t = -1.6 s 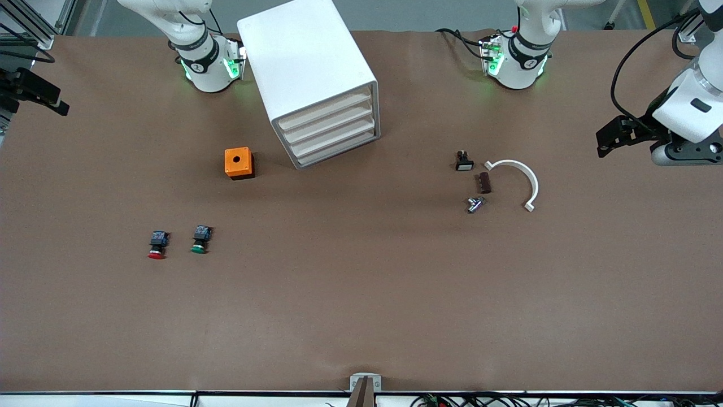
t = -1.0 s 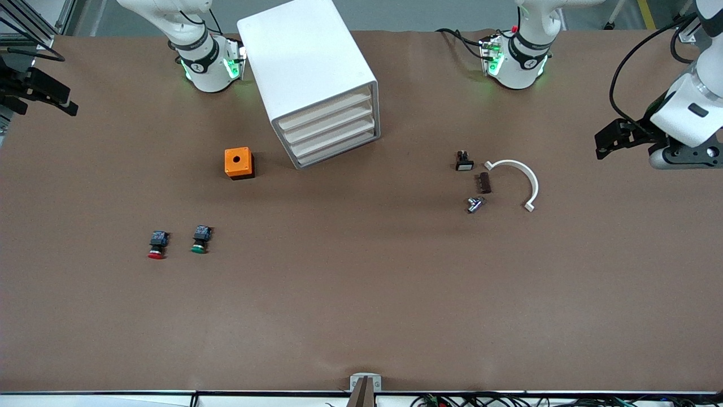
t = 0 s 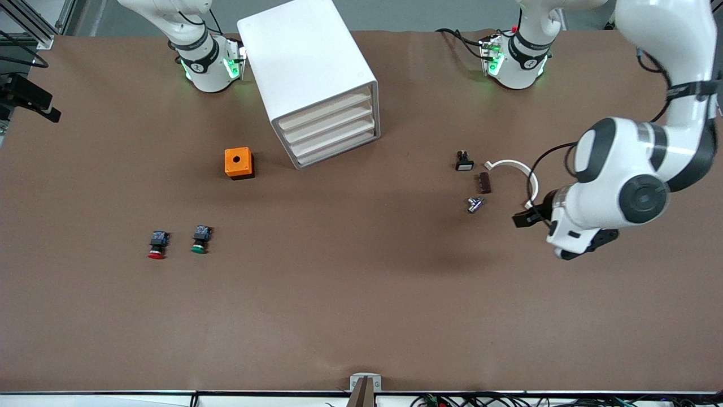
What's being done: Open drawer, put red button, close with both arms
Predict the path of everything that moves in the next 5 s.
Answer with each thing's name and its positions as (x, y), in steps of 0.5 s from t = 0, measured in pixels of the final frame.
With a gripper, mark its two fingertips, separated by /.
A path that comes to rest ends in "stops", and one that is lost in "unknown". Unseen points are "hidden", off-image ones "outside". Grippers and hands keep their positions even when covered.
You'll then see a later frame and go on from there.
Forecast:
white drawer: (316, 101) (316, 101) (316, 101) (316, 101) (316, 101) (316, 101) (322, 112) (336, 142) (339, 148) stops
robot's left gripper: (518, 217)/(549, 202) (453, 211)/(471, 184) (407, 193)/(412, 162) (374, 171)/(369, 143) (348, 141)/(345, 124) (339, 125)/(337, 115) (352, 143)/(351, 140) (368, 176)/(367, 169) (385, 209)/(381, 183) (451, 257)/(447, 225) (497, 265)/(499, 231)
robot's right gripper: (10, 117)/(58, 119) (12, 118)/(59, 120) (11, 117)/(59, 118) (17, 117)/(64, 118) (20, 117)/(67, 117) (21, 117)/(69, 117) (20, 117)/(67, 117) (19, 117)/(67, 117) (22, 126)/(68, 127) (50, 188)/(91, 190) (85, 208)/(122, 213)

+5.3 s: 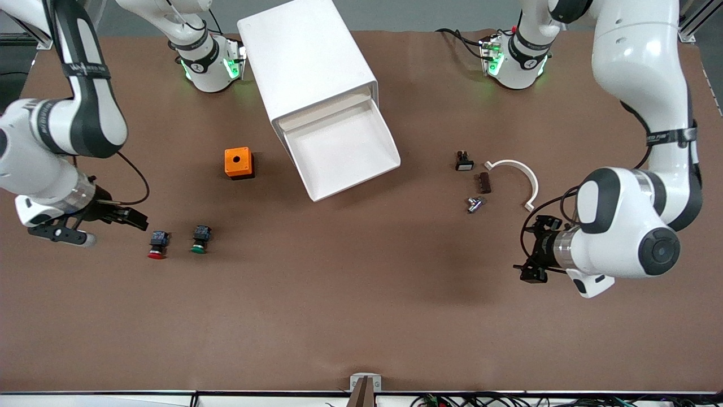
red push button: (158, 244) (158, 244) (158, 244) (158, 244) (157, 244) (154, 231) (198, 186) (268, 154) (311, 153) (340, 153) (351, 152)
robot's left gripper: (517, 266)/(526, 232) (534, 255)/(556, 226) (541, 249)/(569, 225) (544, 248)/(574, 225) (537, 246)/(568, 225) (533, 245)/(564, 224) (519, 239)/(551, 219) (515, 240)/(547, 221) (501, 243)/(535, 230) (490, 250)/(524, 241) (481, 250)/(516, 245)
robot's right gripper: (111, 221)/(144, 227) (129, 228)/(157, 236) (139, 234)/(165, 241) (143, 234)/(169, 242) (156, 238)/(167, 241) (153, 219)/(166, 224) (198, 170)/(210, 179) (276, 139)/(286, 149) (321, 144)/(330, 155) (348, 139)/(356, 151) (359, 136)/(367, 147)

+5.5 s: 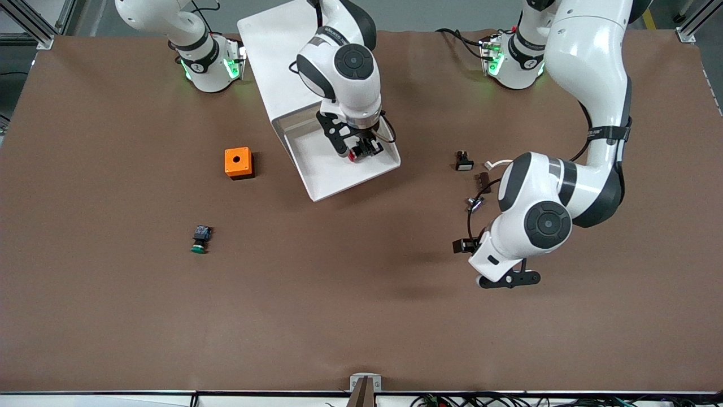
white drawer: (339, 148) (339, 148) (339, 148) (339, 148) (337, 144) (330, 129) (319, 107) (316, 101) stops
robot's left gripper: (461, 249)/(496, 245) (445, 244)/(479, 241) (424, 232)/(457, 230) (390, 221)/(421, 211) (365, 201)/(394, 188) (342, 174)/(369, 160) (324, 148)/(350, 133) (320, 141)/(346, 126) (327, 152)/(351, 135) (375, 208)/(400, 187) (446, 248)/(473, 225)
robot's right gripper: (364, 141)/(371, 152) (364, 143)/(374, 159) (334, 145)/(360, 166) (253, 168)/(288, 182) (157, 173)/(196, 179) (70, 165)/(113, 165) (31, 161)/(74, 161) (16, 154)/(62, 154) (9, 136)/(57, 138) (12, 121)/(60, 122) (8, 108)/(56, 110)

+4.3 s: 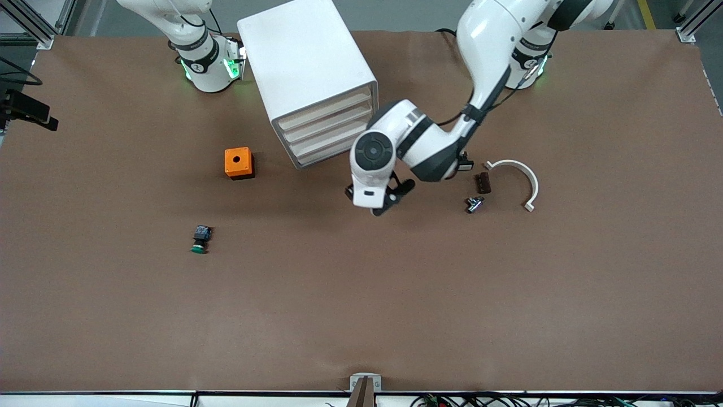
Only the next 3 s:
robot's left gripper: (355, 189)/(379, 169) (415, 235)/(442, 213) (492, 249)/(521, 226) (564, 220)/(601, 202) (615, 156)/(660, 148) (611, 136)/(655, 128) (600, 135)/(647, 130)
robot's right gripper: (6, 124)/(55, 126) (10, 109)/(58, 110) stops

